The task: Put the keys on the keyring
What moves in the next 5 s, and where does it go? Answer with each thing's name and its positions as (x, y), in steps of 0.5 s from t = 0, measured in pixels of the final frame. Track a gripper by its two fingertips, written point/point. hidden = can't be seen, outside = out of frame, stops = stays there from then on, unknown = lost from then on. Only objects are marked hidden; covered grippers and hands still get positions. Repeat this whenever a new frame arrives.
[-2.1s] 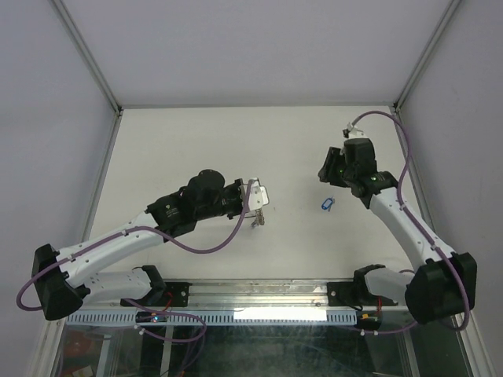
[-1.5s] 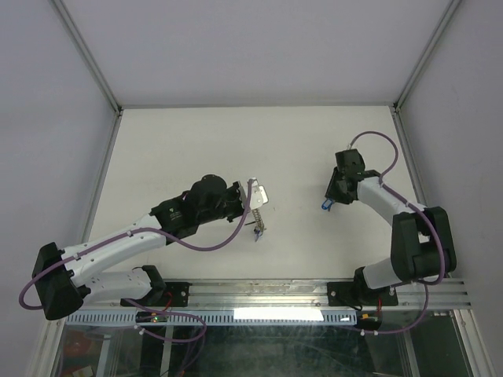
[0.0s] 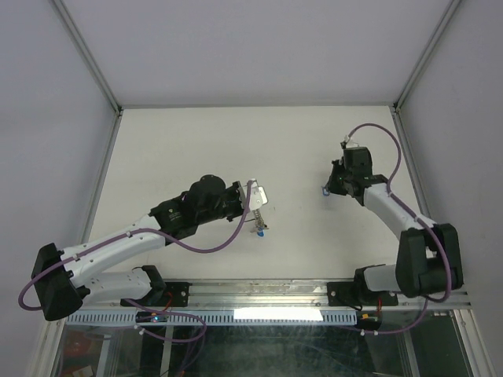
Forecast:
large keyring with keys: (257, 213) (255, 211) (253, 202) (252, 198) (251, 195) stops
key with blue tag: (326, 190) (294, 189) (276, 192) (270, 197) (264, 200) (260, 197) (258, 195) (258, 193) stops
robot's left gripper: (252, 198)/(253, 199) (251, 195)/(252, 196) (252, 194)/(253, 196) (252, 186)/(253, 187) stops
robot's right gripper: (327, 187)/(327, 187) (294, 184)/(294, 184) (278, 188)/(278, 188) (269, 198)/(269, 198) (264, 194)/(264, 194) (257, 192)/(257, 192) (254, 191)/(254, 191) (255, 188)/(255, 188) (256, 185)/(256, 185) stops

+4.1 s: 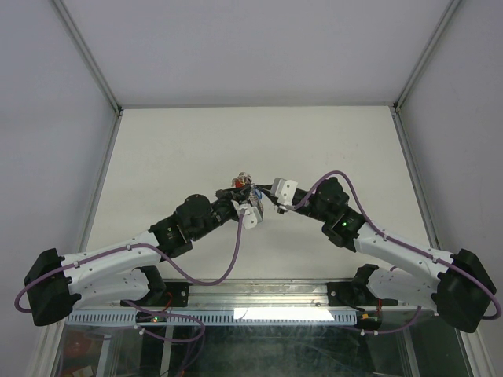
key with blue tag: (258, 192) (257, 190) (258, 189) (259, 189) (263, 190) (267, 191) (270, 187) (273, 187) (273, 188) (286, 193) (291, 203)
robot's right gripper: (256, 185)/(256, 185) (257, 184)/(257, 184) (258, 184)/(258, 184) (260, 185)/(260, 185) (267, 179)/(267, 179) (268, 185)/(268, 185) (274, 179)/(274, 179) (274, 184)/(274, 184) (275, 186)/(275, 186) (278, 177)/(278, 177) (290, 193)/(298, 191)

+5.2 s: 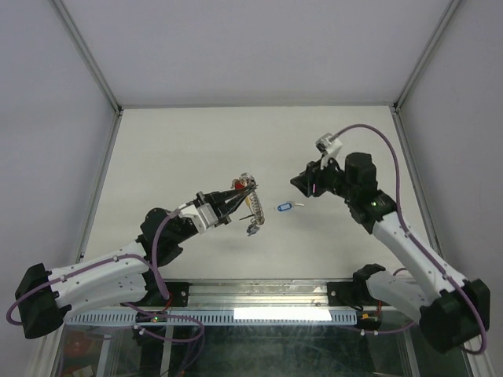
large keyring with keys: (251, 202) (257, 208) (261, 214) (260, 219) (256, 225) (267, 218) (270, 213) (269, 215) (268, 216) (266, 212) (264, 209)
robot's left gripper: (254, 185)/(255, 187) (260, 199)/(261, 200) (264, 206)/(264, 207) (265, 209)/(265, 210) (264, 205)/(265, 208) (264, 196)/(266, 204) (265, 201)/(266, 208) (266, 202)/(267, 207) (267, 202)/(268, 206) (267, 202)/(267, 203) (263, 197)/(264, 198)
robot's right gripper: (291, 180)/(298, 175) (276, 207)/(277, 196) (265, 211)/(265, 203) (263, 209)/(263, 205) (265, 206)/(265, 206) (273, 204)/(273, 204) (274, 202)/(274, 202) (271, 202)/(271, 202) (269, 203)/(269, 203) (267, 201)/(267, 201) (272, 196)/(275, 185)

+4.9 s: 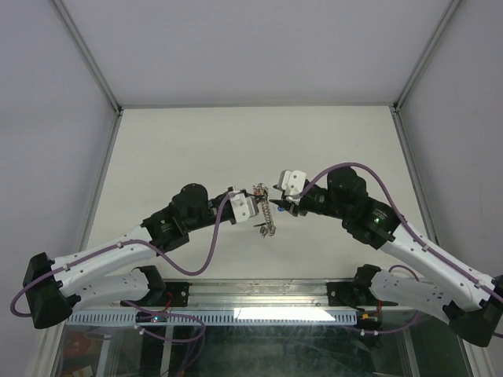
large keyring with keys: (265, 210) (255, 203) (247, 201) (247, 202) (248, 202) (248, 203) (248, 202) (248, 200) (246, 196) (243, 193) (240, 192)
key with blue tag: (288, 206) (288, 206) (288, 206) (288, 206) (288, 206) (288, 206) (286, 199) (281, 193) (266, 198) (254, 199) (249, 193)
robot's left gripper: (264, 197)/(264, 198) (252, 193)/(253, 194) (243, 192)/(244, 193) (244, 192)/(245, 193) (245, 193)/(245, 194) (244, 192)/(245, 193) (244, 192)/(245, 193) (246, 189)/(246, 190) (243, 185)/(244, 186) (240, 183)/(241, 184) (237, 182)/(238, 183)
robot's right gripper: (270, 199)/(273, 187) (295, 183)/(302, 180) (289, 208)/(297, 206) (286, 202)/(292, 200) (286, 198)/(287, 198) (288, 201)/(288, 201) (290, 182)/(290, 182) (282, 187)/(282, 187) (268, 183)/(268, 183) (249, 191)/(249, 191) (244, 186)/(244, 186)

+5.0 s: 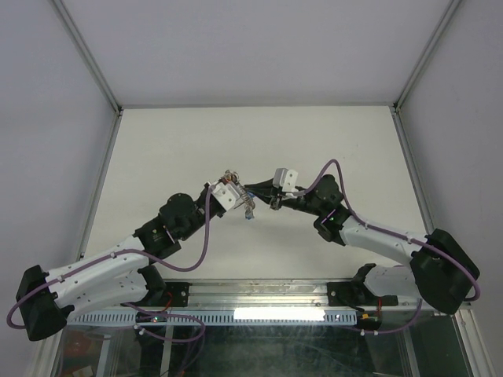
large keyring with keys: (240, 192) (238, 191) (237, 191) (235, 190) (234, 188) (234, 189) (235, 193) (236, 195) (248, 195) (256, 209) (259, 217)
key with blue tag: (249, 192) (244, 189) (242, 188) (241, 185) (239, 181) (238, 180) (244, 182) (257, 184) (263, 193) (269, 201) (272, 204)
robot's left gripper: (237, 182)/(237, 183) (235, 181)/(236, 182) (235, 181)/(235, 182) (234, 181)/(235, 182) (233, 181)/(234, 181) (233, 180)/(234, 181) (234, 183)/(234, 184) (233, 182)/(234, 183) (244, 176)/(245, 177) (260, 196)/(260, 197) (263, 203)/(263, 204)
robot's right gripper: (243, 186)/(243, 186) (238, 181)/(238, 181) (238, 180)/(238, 180) (238, 177)/(238, 177) (238, 174)/(238, 174) (237, 172)/(237, 172) (243, 170)/(243, 170) (255, 175)/(255, 175) (262, 190)/(262, 190) (269, 195)/(269, 195) (272, 199)/(272, 199)

